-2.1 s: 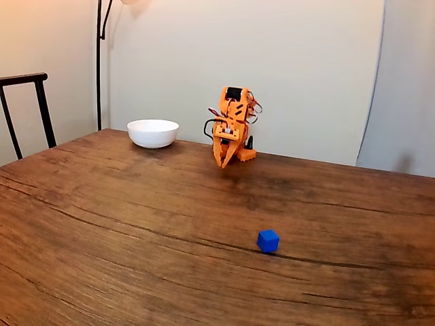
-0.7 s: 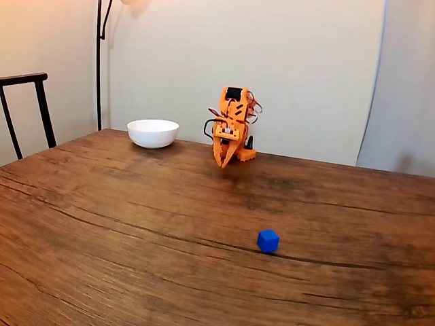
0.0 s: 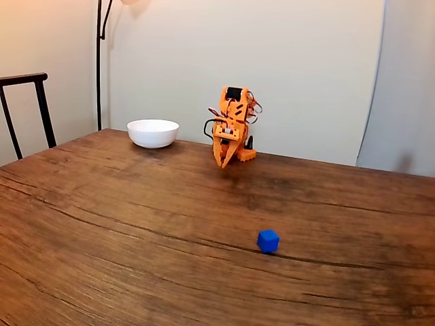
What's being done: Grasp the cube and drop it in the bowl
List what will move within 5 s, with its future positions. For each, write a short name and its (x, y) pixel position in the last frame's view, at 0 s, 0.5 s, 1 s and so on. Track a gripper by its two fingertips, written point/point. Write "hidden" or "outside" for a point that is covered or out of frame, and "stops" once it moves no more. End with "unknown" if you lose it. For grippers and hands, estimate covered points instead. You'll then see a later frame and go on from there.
gripper: (219, 163)/(219, 163) (219, 163)/(219, 163) (224, 147)/(224, 147) (230, 110)/(230, 110) (228, 91)/(228, 91) (227, 102)/(227, 102) (235, 128)/(235, 128) (245, 152)/(245, 152) (266, 176)/(262, 169) (285, 205)/(279, 181) (293, 225)/(292, 202)

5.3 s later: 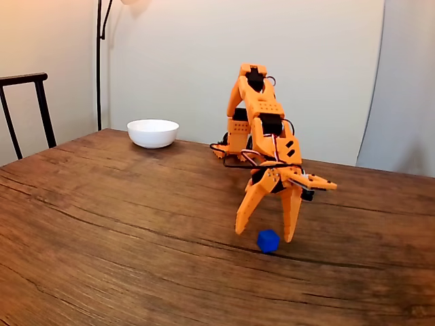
blue cube: (268, 241) (268, 241) (268, 241) (273, 240) (276, 236) (272, 218) (268, 200) (258, 177) (221, 132) (184, 88) (175, 73)
gripper: (294, 233)/(293, 212) (293, 236)/(293, 218) (290, 244)/(290, 233) (290, 248)/(290, 242) (287, 249)/(288, 246) (287, 248)/(287, 246) (293, 236)/(294, 232) (269, 177)/(268, 171) (214, 121)/(208, 114) (174, 84)/(166, 78) (168, 64)/(161, 58)

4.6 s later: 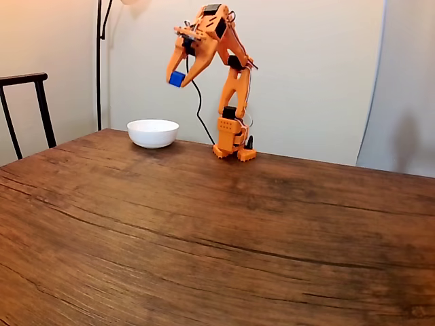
blue cube: (177, 79) (174, 71) (178, 90) (177, 103) (171, 111) (165, 116) hidden hidden hidden hidden hidden
gripper: (174, 78)/(166, 72) (167, 70)/(161, 65) (173, 86)/(169, 82) (165, 99)/(163, 96) (161, 108)/(162, 105) (150, 117)/(150, 114) (152, 119)/(151, 113) (158, 101)/(158, 100) (180, 92)/(180, 92) (201, 91)/(201, 91) (215, 95)/(215, 95)

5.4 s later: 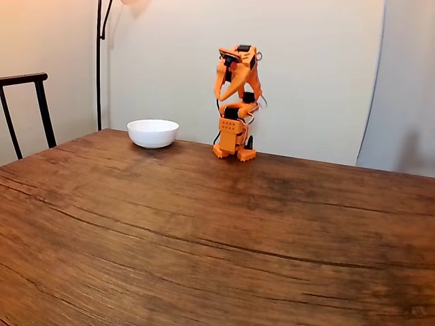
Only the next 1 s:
gripper: (217, 90)/(217, 90) (224, 119)/(224, 119) (222, 147)/(222, 147)

